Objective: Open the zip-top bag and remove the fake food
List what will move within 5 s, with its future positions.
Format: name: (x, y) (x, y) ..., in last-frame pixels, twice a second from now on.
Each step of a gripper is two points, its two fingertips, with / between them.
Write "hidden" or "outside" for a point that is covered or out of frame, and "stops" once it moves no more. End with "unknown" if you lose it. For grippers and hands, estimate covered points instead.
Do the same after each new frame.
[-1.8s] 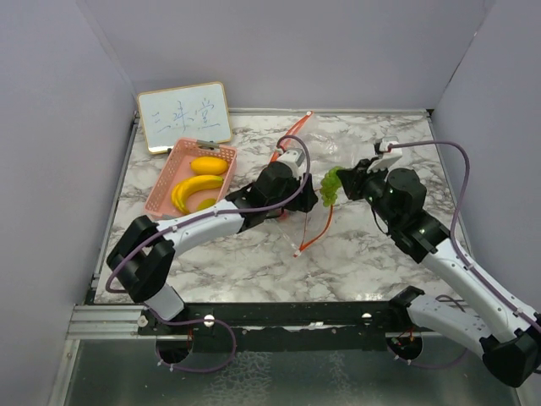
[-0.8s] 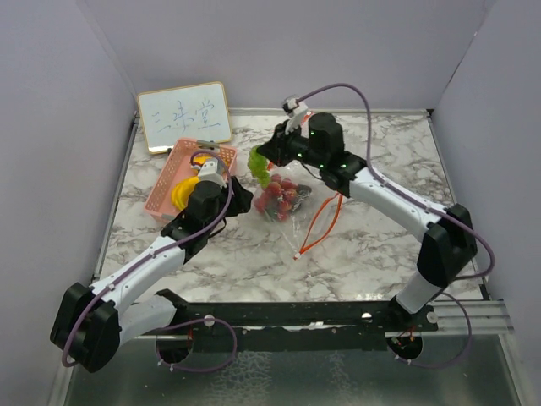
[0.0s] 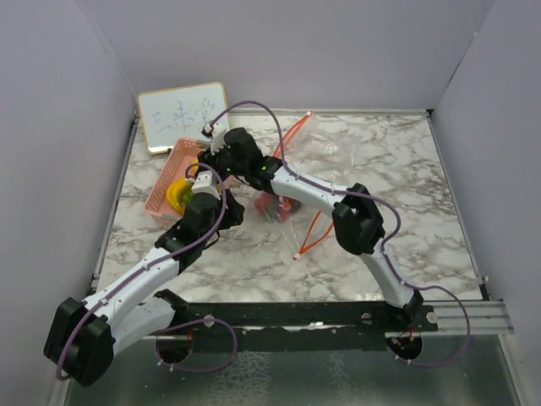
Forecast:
red fruit bunch with leaves: (277, 198) (277, 198) (277, 198) (277, 198) (278, 198) (282, 199) (286, 200) (288, 200) (289, 200) (290, 201) (294, 206)
dark purple fig: hidden hidden (303, 192) (303, 192) (304, 191) (305, 189) (308, 188) (309, 187) (309, 186) (310, 189) (317, 195)
robot's left gripper: (227, 209)/(243, 207) (235, 205)/(250, 203) (262, 200)/(278, 200) (267, 194)/(279, 194) (261, 191)/(261, 191) (268, 197)/(268, 197) (275, 204)/(275, 204) (277, 206)/(277, 206) (278, 207)/(278, 207) stops
robot's right gripper: (194, 178)/(204, 170) (279, 134)/(291, 129) (343, 188)/(345, 188) (330, 219)/(330, 219) (312, 212)/(312, 212) (297, 210)/(298, 210) (289, 211)/(294, 212) (298, 196)/(309, 196) (298, 209)/(307, 209) (299, 209)/(299, 209) (312, 197)/(312, 197)

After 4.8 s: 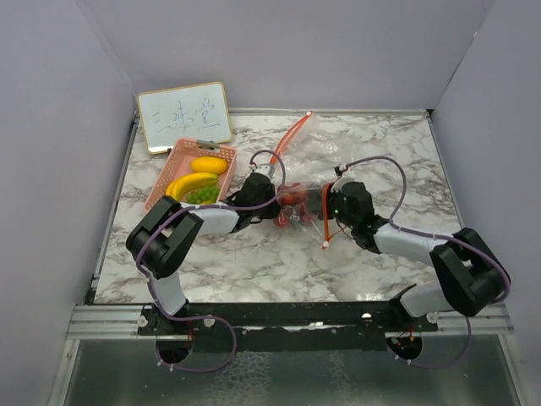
red fruit bunch with leaves: (291, 204) (298, 209) (300, 209) (300, 209) (300, 211) (301, 211) stops
dark purple fig: (313, 194) (323, 196) (324, 200) (326, 204) (330, 207) (345, 202) (358, 188) hidden hidden hidden hidden
clear zip bag with orange zipper: (304, 207) (310, 210) (311, 211) (312, 212) (313, 213) (316, 216) (323, 222) stops
robot's left gripper: (280, 210)/(280, 210) (282, 210)/(282, 210) (283, 210)/(283, 210) (283, 210)/(283, 210) (284, 210)/(284, 210) (284, 209)/(284, 209) (276, 199)/(284, 200) (223, 204)/(246, 197) (208, 211)/(230, 202) (209, 212)/(230, 203) (228, 202)/(250, 196)
robot's right gripper: (306, 202)/(306, 202) (313, 203)/(324, 203) (317, 213)/(329, 211) (319, 219)/(327, 217) (325, 210)/(334, 209) (338, 205)/(349, 204) (347, 192)/(358, 190) (299, 179)/(308, 175) (217, 168)/(225, 164) (200, 185)/(216, 173) (270, 148)/(289, 141)

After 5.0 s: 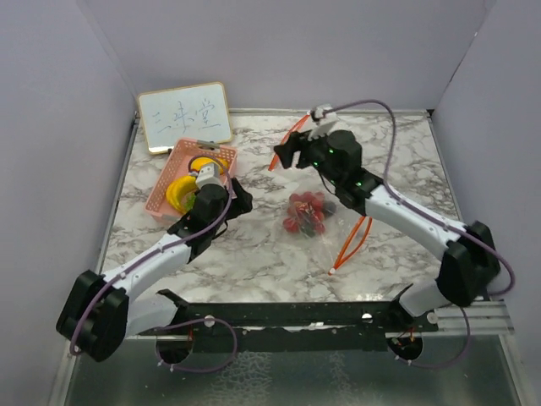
red fruit bunch with leaves: (304, 213) (304, 213) (304, 213) (304, 213) (305, 213) (309, 211) (309, 209) (308, 207) (312, 208) (330, 211) (339, 214)
clear zip bag with orange zipper: (325, 222) (325, 222) (325, 222) (325, 222) (324, 221) (323, 218) (322, 215) (320, 209) (323, 211) (337, 211) (341, 212)
robot's left gripper: (229, 201)/(250, 195) (267, 200)/(281, 199) (280, 203)/(291, 203) (281, 205)/(291, 205) (284, 209)/(294, 209) (288, 212)/(297, 212) (289, 212)/(299, 212) (291, 213)/(300, 213) (296, 213)/(296, 213) (296, 212)/(296, 212) (286, 205)/(289, 204)
robot's right gripper: (272, 148)/(291, 142) (360, 192)/(372, 193) (377, 224)/(378, 225) (357, 231)/(358, 232) (333, 216)/(334, 216) (325, 219)/(328, 219) (315, 213)/(327, 214) (311, 204)/(319, 203) (322, 201)/(328, 201) (343, 200)/(351, 199) (349, 202)/(357, 202)

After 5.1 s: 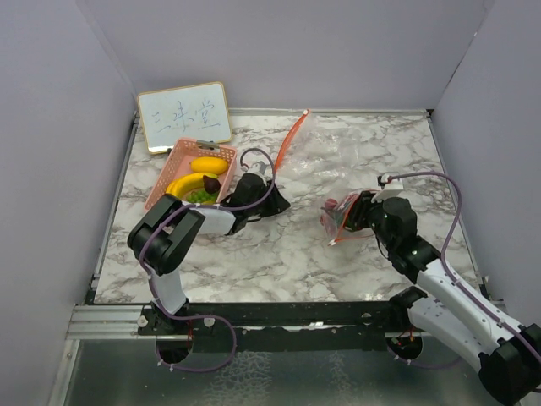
red fruit bunch with leaves: (341, 215) (340, 215) (340, 215) (340, 215) (340, 215) (329, 216) (318, 226) (316, 218) (313, 199) (296, 156) (244, 149)
dark round plum: hidden hidden hidden hidden hidden hidden hidden (320, 204) hidden (336, 200) (331, 201)
clear zip bag with orange zipper: (342, 212) (341, 213) (341, 213) (341, 213) (340, 213) (326, 209) (315, 210) (314, 207) (324, 205) (330, 218) (330, 219)
robot's left gripper: (282, 207)/(290, 205) (288, 214)/(303, 209) (295, 220)/(311, 219) (305, 213)/(319, 219) (316, 211)/(316, 211) (291, 203)/(291, 203) (296, 194)/(296, 194) (285, 197)/(285, 197) (281, 195)/(299, 193) (257, 200)/(273, 198) (244, 201)/(259, 199)
robot's right gripper: (348, 202)/(357, 202) (347, 204)/(355, 203) (347, 202)/(355, 202) (346, 202)/(354, 202) (345, 203)/(353, 202) (339, 204)/(347, 202) (322, 215)/(327, 211) (326, 207)/(331, 202) (322, 181)/(328, 177) (309, 134)/(316, 131) (238, 127)/(244, 123)

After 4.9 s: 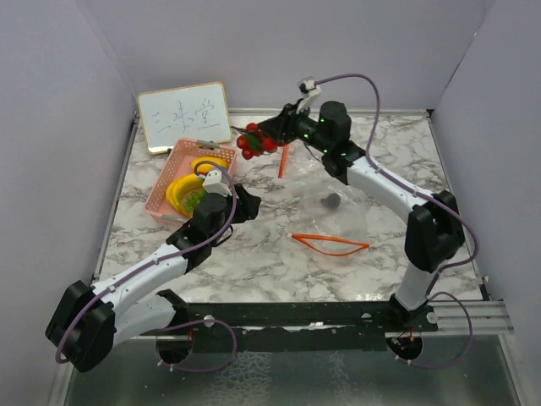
red fruit bunch with leaves: (256, 141) (190, 184) (200, 188) (207, 184) stops
dark round plum: (331, 201) hidden hidden (331, 201) (331, 201) (331, 201) (317, 205) (309, 209) stops
clear zip bag with orange zipper: (330, 219) (330, 219) (330, 219) (330, 219) (330, 219) (330, 220) (323, 222) stops
robot's left gripper: (245, 200)/(260, 198) (240, 200)/(255, 199) (240, 202)/(255, 200) (250, 192)/(267, 192) (288, 174)/(304, 173) (322, 188)/(333, 188) (302, 193)/(314, 193) (292, 201)/(304, 200) (293, 212)/(298, 211) (298, 212)/(298, 212) (304, 212)/(304, 212)
robot's right gripper: (259, 125)/(265, 122) (193, 158)/(198, 154) (198, 168)/(206, 161) (280, 135)/(290, 131) (345, 179)/(346, 179) (328, 236)/(329, 236) (326, 248)/(326, 248) (326, 235)/(326, 235) (313, 220)/(313, 221) (317, 226)/(318, 226) (317, 219)/(319, 219)

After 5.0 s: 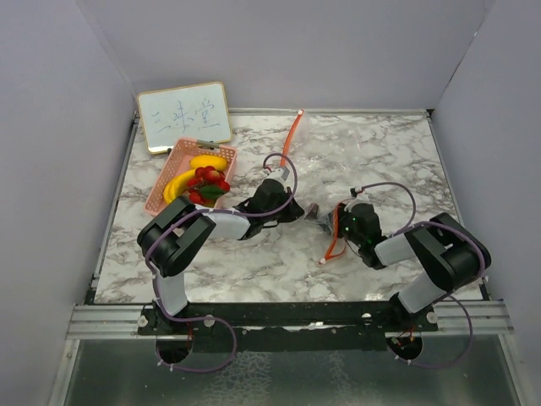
dark round plum: (311, 211) (309, 206) (306, 204) (313, 199) (307, 209) (309, 216) (308, 220) (307, 220) (317, 218) (339, 213) (346, 218)
clear zip bag with orange zipper: (320, 222) (322, 215) (320, 216) (323, 212) (321, 213) (321, 214) (319, 213) (315, 211) (318, 211) (328, 211) (331, 213)
robot's left gripper: (304, 212)/(304, 212) (305, 216)/(305, 216) (305, 218)/(305, 218) (304, 197)/(305, 197) (300, 189)/(300, 189) (300, 202)/(300, 202) (301, 203)/(301, 203) (302, 206)/(302, 206) (301, 203)/(301, 203) stops
robot's right gripper: (317, 219)/(319, 219) (312, 207)/(321, 207) (306, 214)/(319, 212) (320, 211)/(320, 211) (320, 210)/(329, 209) (311, 214)/(321, 211) (304, 216)/(319, 212) (299, 217)/(313, 213) (313, 215)/(324, 215) (334, 211)/(345, 211) (344, 211)/(355, 209)

